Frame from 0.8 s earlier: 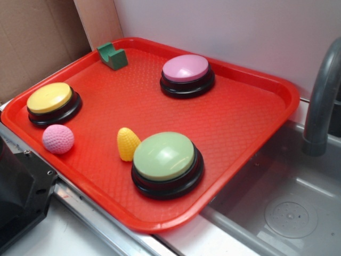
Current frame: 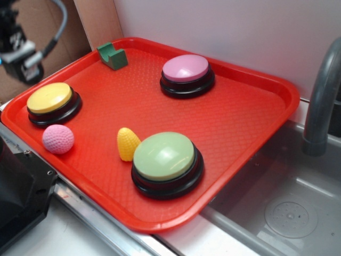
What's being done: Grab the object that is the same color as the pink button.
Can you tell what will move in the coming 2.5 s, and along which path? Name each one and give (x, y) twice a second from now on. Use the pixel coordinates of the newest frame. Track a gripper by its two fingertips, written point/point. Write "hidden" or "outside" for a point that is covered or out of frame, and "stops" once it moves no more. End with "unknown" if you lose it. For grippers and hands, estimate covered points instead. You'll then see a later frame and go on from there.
pink dimpled ball: (58, 139) (58, 139) (57, 139) (55, 133) (52, 105) (55, 44)
robot's right gripper: (7, 56)/(35, 69) (21, 109)/(49, 123) (47, 126)/(72, 143) (51, 141)/(71, 156) (48, 106)/(65, 117) (68, 42)/(85, 49)

